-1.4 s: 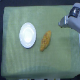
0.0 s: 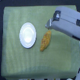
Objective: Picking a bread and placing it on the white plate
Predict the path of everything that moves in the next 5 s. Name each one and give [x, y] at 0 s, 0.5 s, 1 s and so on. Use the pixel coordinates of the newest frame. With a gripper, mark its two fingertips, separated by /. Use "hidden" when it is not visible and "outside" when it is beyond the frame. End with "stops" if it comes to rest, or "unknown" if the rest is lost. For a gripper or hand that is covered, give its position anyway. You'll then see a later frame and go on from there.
golden bread loaf: [46, 41] [46, 41] [46, 41] [46, 41] [46, 41] [46, 40] [45, 40] [45, 38] [44, 34] [36, 28] [31, 28]
gray robot gripper: [49, 29]/[59, 30] [45, 33]/[55, 34] [43, 36]/[53, 36] [43, 37]/[53, 38] [43, 38]/[52, 39] [44, 38]/[51, 38] [44, 37]/[50, 37] [44, 35]/[51, 36] [43, 31]/[50, 32] [34, 24]/[41, 25] [30, 24]/[37, 25]

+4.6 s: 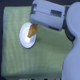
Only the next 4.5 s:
golden bread loaf: [34, 27] [31, 28] [28, 30] [27, 30] [27, 30] [27, 30] stops
gray robot gripper: [32, 23]/[39, 24] [29, 25]/[36, 25] [26, 26]/[33, 27] [24, 27]/[32, 27] [24, 27]/[33, 28] [24, 25]/[33, 26] [24, 23]/[34, 24] [24, 21]/[34, 22] [30, 20]/[40, 21] [40, 22]/[50, 23]

